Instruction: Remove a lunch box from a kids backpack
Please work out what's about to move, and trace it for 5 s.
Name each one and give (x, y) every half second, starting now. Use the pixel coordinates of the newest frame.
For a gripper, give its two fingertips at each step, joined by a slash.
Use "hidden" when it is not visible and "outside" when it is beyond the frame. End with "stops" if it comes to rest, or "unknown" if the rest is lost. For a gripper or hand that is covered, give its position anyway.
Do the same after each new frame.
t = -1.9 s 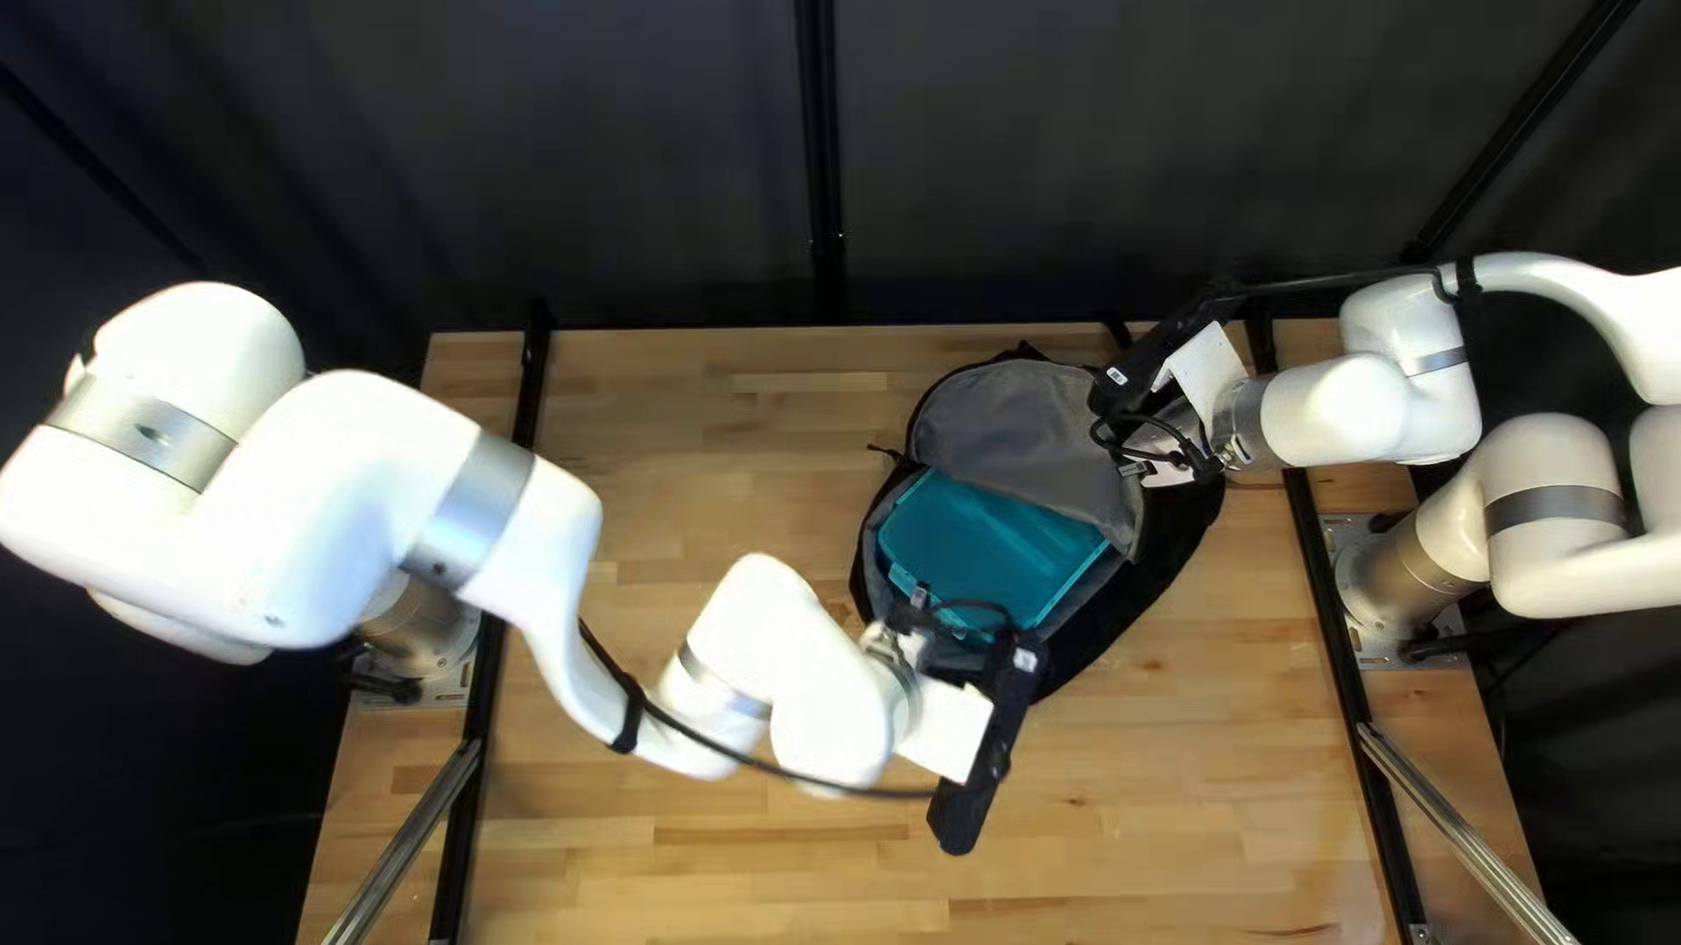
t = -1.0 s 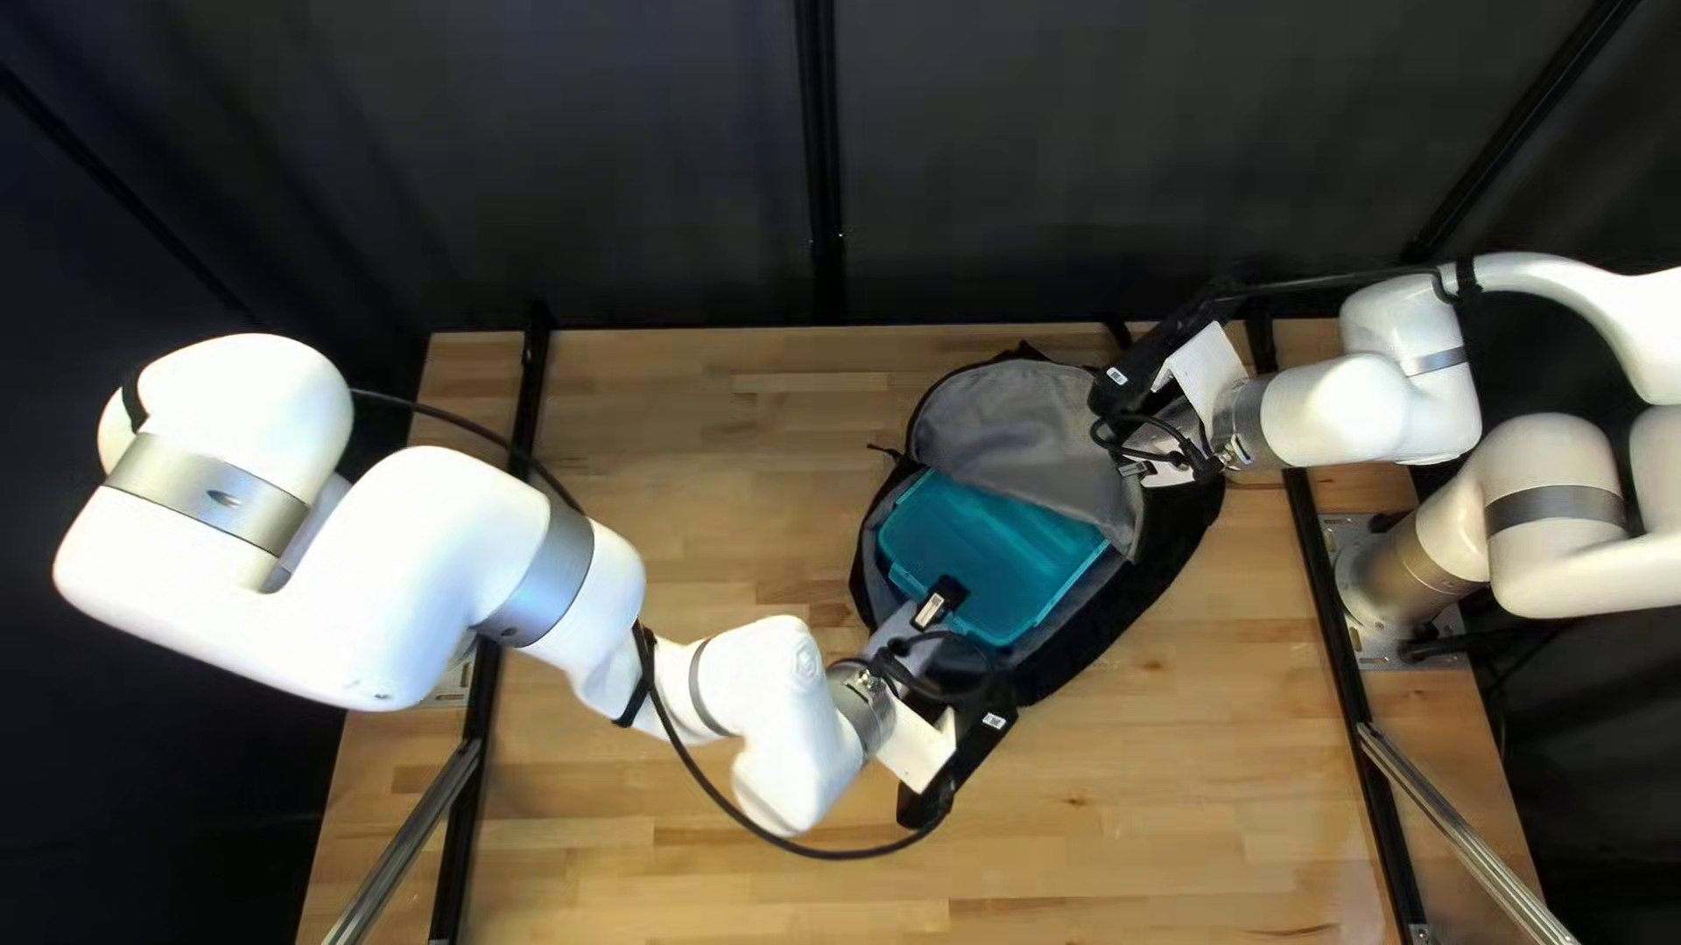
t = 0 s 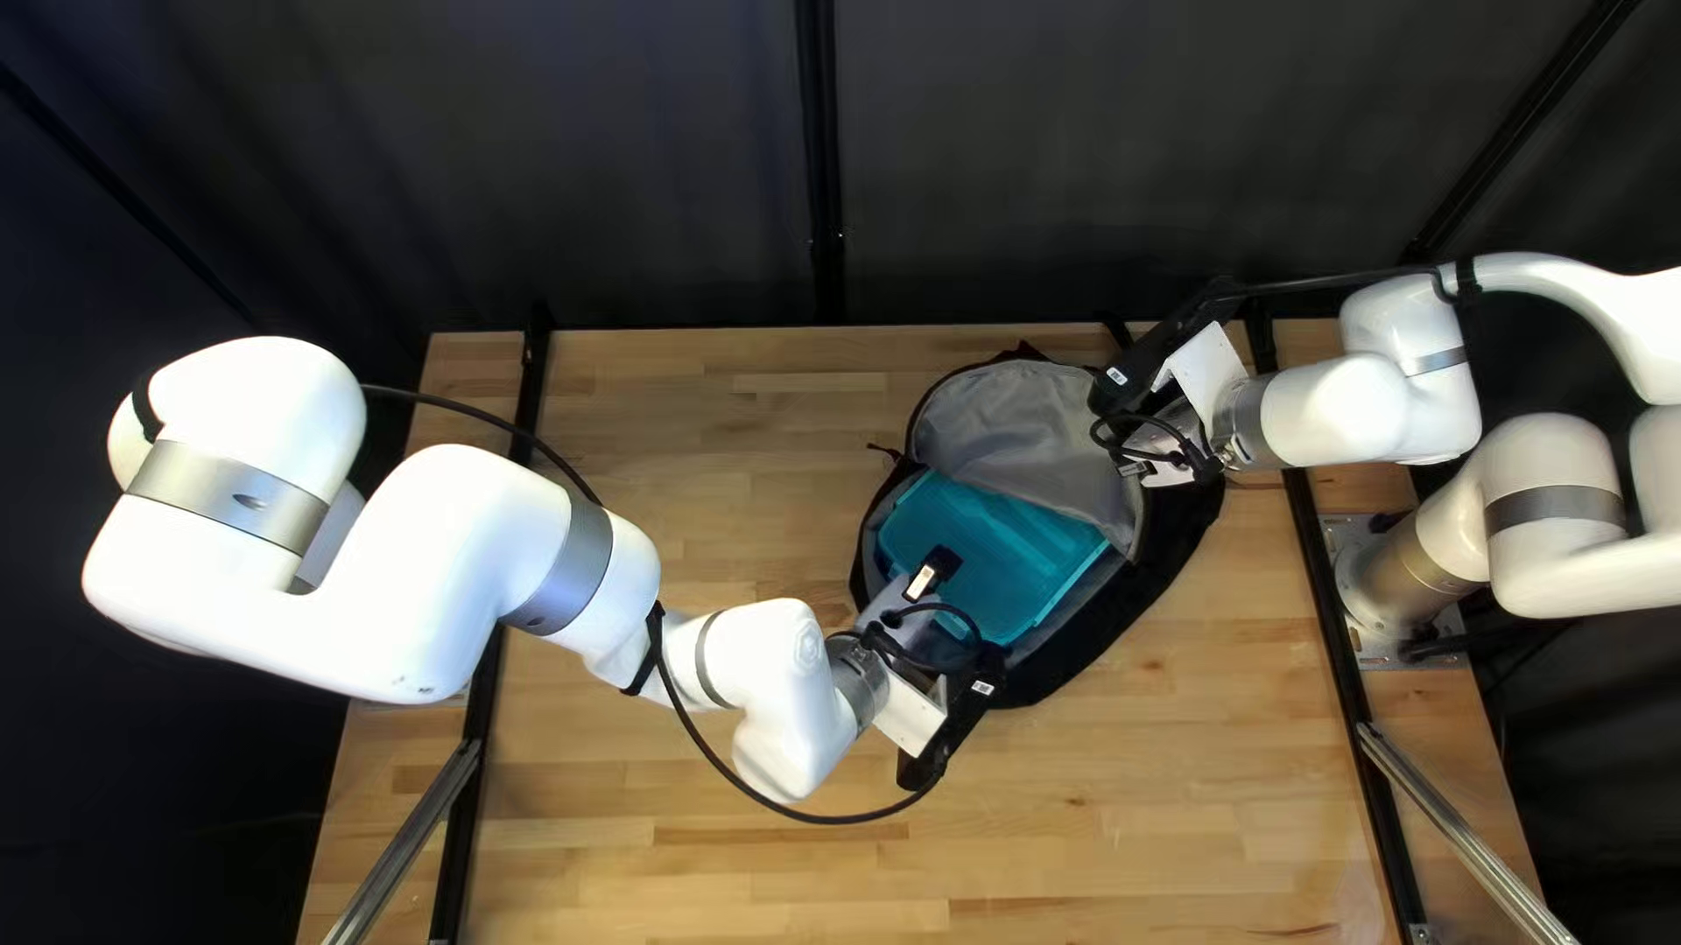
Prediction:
teal lunch box: (990, 559) (990, 559) (990, 559) (991, 559) (992, 559) (993, 559) (995, 559) (994, 560) (991, 562) (975, 559) (956, 545)
robot's left gripper: (944, 556)/(909, 614) (951, 549)/(916, 607) (952, 555)/(915, 613) (961, 551)/(925, 610) (962, 549)/(925, 608) (966, 556)/(928, 615) (947, 587)/(947, 587) (938, 595)/(938, 595) (935, 599)/(935, 599) (930, 588)/(930, 588) (930, 553)/(930, 553)

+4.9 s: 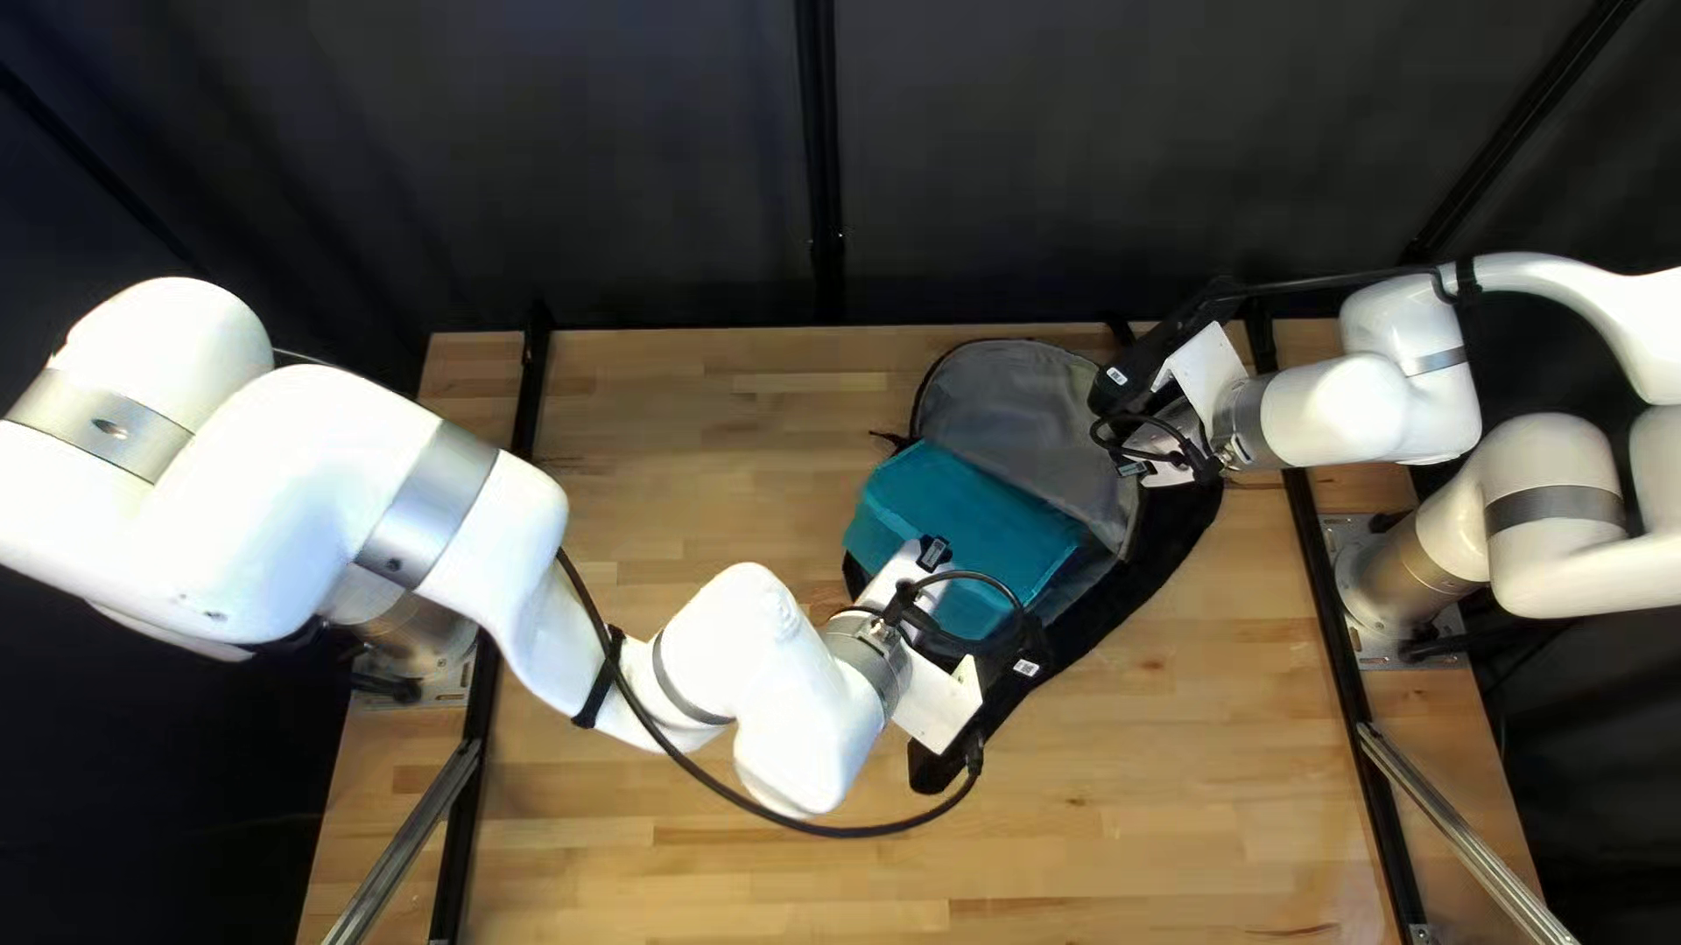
teal lunch box: (961, 543) (926, 549) (869, 522) (769, 481) (706, 429) (693, 413) (697, 418) (707, 432) (702, 448) stops
robot's left gripper: (931, 552)/(931, 552) (917, 567)/(917, 567) (860, 537)/(860, 537) (750, 518)/(750, 518) (680, 470)/(680, 470) (661, 449)/(661, 449) (670, 459)/(670, 459) (689, 500)/(689, 500) (693, 521)/(693, 524) (695, 509)/(713, 579) (713, 490)/(744, 577)

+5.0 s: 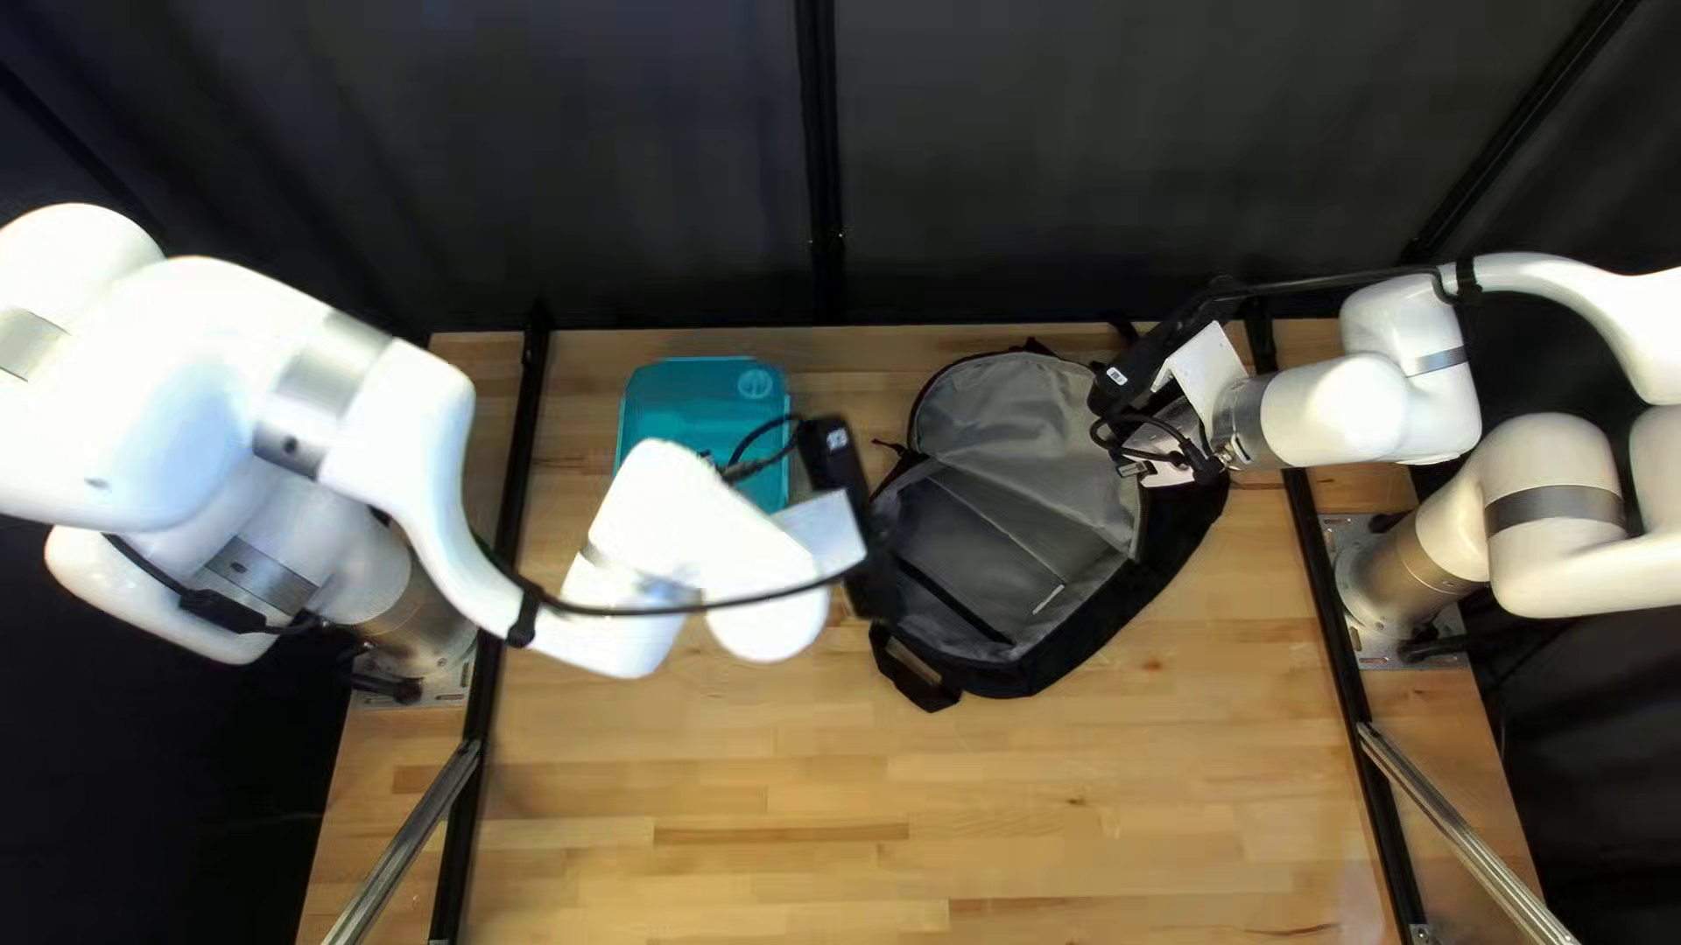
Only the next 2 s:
robot's left gripper: (714, 488)/(745, 576) (693, 460)/(736, 561) stops
robot's right gripper: (1118, 441)/(1118, 441) (1118, 441)/(1118, 441) (1118, 441)/(1118, 441) (1096, 465)/(1154, 415) (1118, 498)/(1174, 438)

